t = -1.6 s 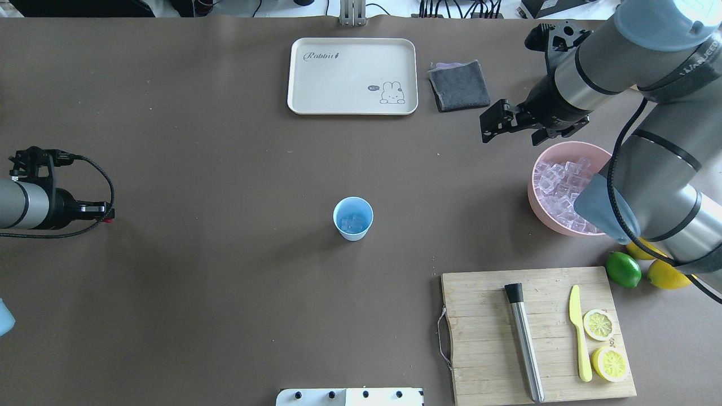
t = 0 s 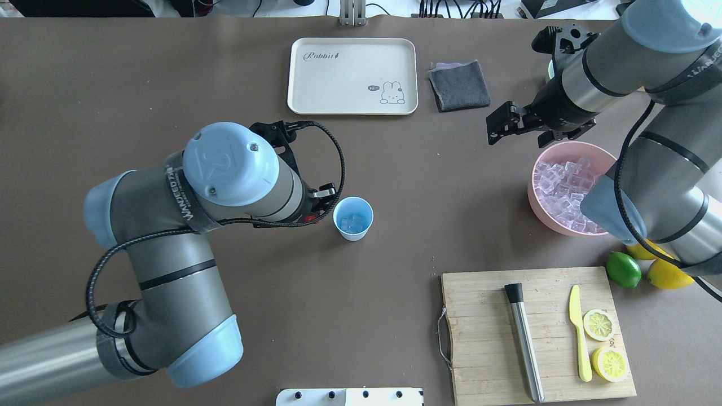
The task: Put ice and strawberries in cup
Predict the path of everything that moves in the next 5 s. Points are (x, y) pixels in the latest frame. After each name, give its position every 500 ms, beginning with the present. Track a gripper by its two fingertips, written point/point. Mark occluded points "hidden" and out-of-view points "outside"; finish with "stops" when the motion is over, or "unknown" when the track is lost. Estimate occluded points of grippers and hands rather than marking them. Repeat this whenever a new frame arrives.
red strawberry: (311, 215) (349, 212) (362, 213) (359, 217) stops
robot's left gripper: (302, 217)/(319, 212) (342, 211)/(359, 206) (345, 213)/(362, 207) (328, 213)/(372, 199) (218, 152)/(268, 145) (27, 99)/(86, 97) outside outside outside outside outside
robot's right gripper: (490, 140)/(536, 143) (490, 139)/(536, 142) (490, 139)/(536, 142) (492, 136)/(538, 139) (551, 130)/(597, 131) (680, 138)/outside outside outside outside stops

